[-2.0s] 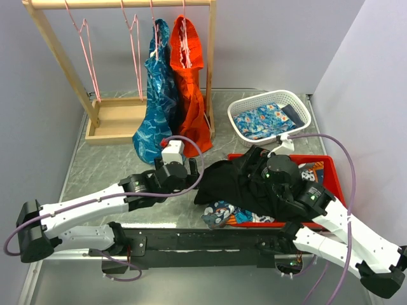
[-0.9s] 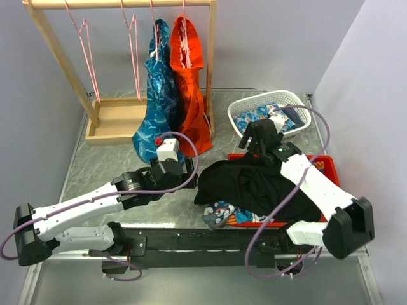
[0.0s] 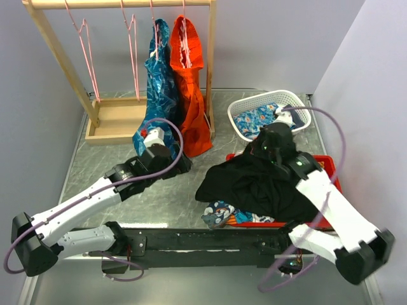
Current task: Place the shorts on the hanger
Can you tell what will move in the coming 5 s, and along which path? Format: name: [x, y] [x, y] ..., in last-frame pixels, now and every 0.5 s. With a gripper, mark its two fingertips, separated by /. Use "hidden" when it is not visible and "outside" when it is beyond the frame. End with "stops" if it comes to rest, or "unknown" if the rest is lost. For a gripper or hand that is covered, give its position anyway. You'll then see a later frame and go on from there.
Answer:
black shorts: [256, 185] [256, 193] [256, 193] [256, 193] [256, 193] [254, 191] [242, 176] [203, 134] [190, 167] [181, 190] [181, 190]
robot's left gripper: [170, 169]/[190, 163] [183, 175]/[196, 170] [192, 182]/[204, 179] [197, 180]/[204, 172] [204, 176]/[207, 171] [210, 175]/[210, 175] [189, 149]/[189, 149] [148, 91]/[148, 91] [146, 123]/[146, 123] [143, 157]/[158, 152] [107, 79]/[130, 68]
robot's right gripper: [252, 143]/[252, 143] [241, 163]/[241, 163] [237, 169]/[237, 169] [237, 171]/[237, 171] [236, 172]/[236, 172] [240, 168]/[240, 168] [249, 139]/[249, 139] [251, 89]/[251, 89] [226, 109]/[226, 109] [217, 165]/[217, 165] [212, 169]/[212, 169]

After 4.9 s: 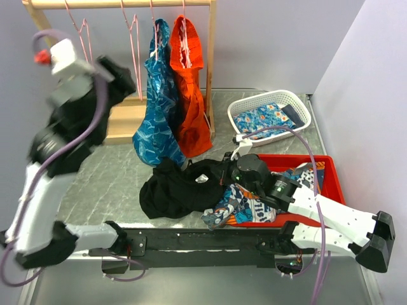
pink wire hanger: [135, 46] [133, 46] [132, 46] [133, 46] [130, 46] [128, 46] [129, 46] [135, 47] [131, 45] [127, 43] [121, 43]
robot's left gripper: [106, 81]/[129, 70] [123, 76]/[140, 72] [125, 73]/[137, 71] [130, 79]/[138, 78] [134, 80]/[137, 80] [132, 81]/[138, 80] [131, 82]/[139, 81] [129, 76]/[137, 74] [131, 80]/[139, 79] [135, 82]/[135, 82] [131, 79]/[131, 79]

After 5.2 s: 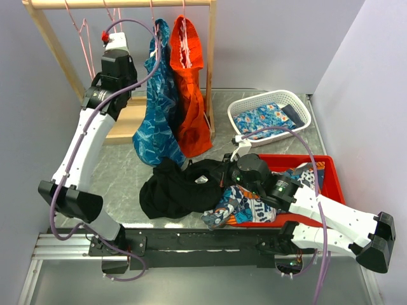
black shorts: [181, 190] [181, 190] [181, 190] [182, 189] [190, 185] [197, 180] [200, 175] [198, 172] [197, 138] [197, 110] [197, 107]
pink wire hanger: [119, 43] [113, 52] [107, 81] [111, 116] [149, 134] [181, 147] [188, 145] [193, 137] [182, 122] [175, 110] [175, 106]
robot's left gripper: [128, 77]/[128, 77] [127, 89]/[127, 89] [116, 126]/[116, 126] [121, 163]/[121, 163] [141, 187]/[141, 187] [155, 191]/[155, 191] [161, 189]/[161, 189] [170, 180]/[170, 180] [176, 169]/[176, 169] [181, 153]/[181, 153] [183, 152]/[183, 152]
robot's right gripper: [211, 171]/[211, 171] [212, 171]/[212, 171] [215, 171]/[215, 171] [218, 162]/[218, 162] [229, 152]/[229, 152] [249, 130]/[249, 130] [238, 117]/[238, 117] [209, 122]/[209, 122] [205, 135]/[207, 134] [198, 158]/[210, 153] [184, 154]/[198, 152]

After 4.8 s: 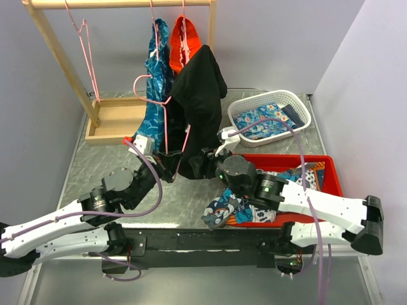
black shorts: [197, 109] [197, 105] [188, 107] [195, 137] [202, 169] stops
pink wire hanger: [177, 109] [174, 104] [172, 97] [186, 128] [199, 160] [200, 165] [199, 166] [199, 167] [199, 167] [199, 167] [199, 163]
robot's left gripper: [182, 152]/[182, 152] [183, 148]/[183, 148] [187, 140]/[187, 140] [196, 157]/[196, 157] [194, 195]/[194, 195] [188, 201]/[195, 203] [186, 191]/[196, 192] [184, 175]/[192, 175] [188, 171]/[193, 170] [196, 169]/[196, 169] [192, 168]/[192, 168]
robot's right gripper: [189, 158]/[204, 154] [188, 154]/[189, 154] [190, 176]/[190, 176] [194, 179]/[194, 179] [199, 187]/[199, 187] [197, 197]/[197, 197] [197, 199]/[197, 199] [196, 200]/[196, 200] [197, 200]/[197, 200] [197, 199]/[197, 199] [195, 189]/[195, 189]

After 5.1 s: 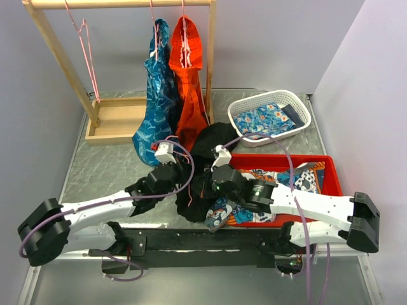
black shorts: [203, 170] [204, 159] [200, 162] [191, 184] [187, 193] [187, 193] [192, 185] [188, 189] [186, 193] [186, 196] [185, 197]
pink wire hanger: [198, 162] [196, 145] [199, 130] [196, 150] [194, 157] [194, 155] [196, 145] [194, 146] [195, 151] [201, 151] [205, 151]
robot's left gripper: [192, 165]/[192, 165] [194, 150]/[194, 150] [193, 138]/[193, 138] [186, 162]/[186, 162] [187, 165]/[187, 165] [187, 164]/[187, 164] [192, 158]/[192, 158] [186, 157]/[186, 157] [185, 161]/[185, 161] [190, 165]/[190, 165] [193, 165]/[193, 165]
robot's right gripper: [193, 185]/[193, 185] [194, 170]/[194, 170] [199, 158]/[199, 158] [192, 180]/[201, 178] [210, 157]/[224, 154] [217, 154]/[218, 154] [234, 123]/[234, 123] [216, 130]/[216, 130] [212, 139]/[221, 134] [186, 149]/[195, 143] [185, 143]/[188, 141]

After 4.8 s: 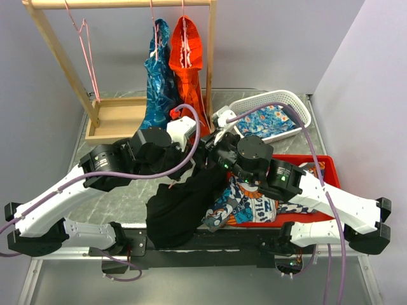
black shorts: [186, 197] [183, 197] [183, 198] [184, 198] [183, 198] [179, 195] [177, 188] [174, 181] [163, 176] [151, 168] [141, 157]
pink wire hanger: [205, 151] [205, 151] [204, 154] [203, 155] [201, 154] [187, 149] [170, 145] [156, 143] [136, 137] [121, 129] [113, 122]
robot's left gripper: [192, 165]/[192, 165] [191, 163]/[194, 166] [162, 156]/[183, 171] [157, 180]/[176, 195] [171, 190]/[172, 191] [162, 188]/[163, 188] [152, 190]/[153, 190] [140, 191]/[141, 192] [127, 187]/[128, 187] [112, 181]/[113, 181] [106, 166]/[107, 166]
robot's right gripper: [184, 146]/[193, 140] [189, 141]/[189, 141] [192, 138]/[192, 138] [193, 136]/[193, 136] [192, 133]/[192, 133] [179, 139]/[197, 126] [215, 107]/[239, 104] [214, 109]/[231, 114] [185, 151]/[197, 149] [153, 162]/[163, 155] [135, 155]/[148, 150]

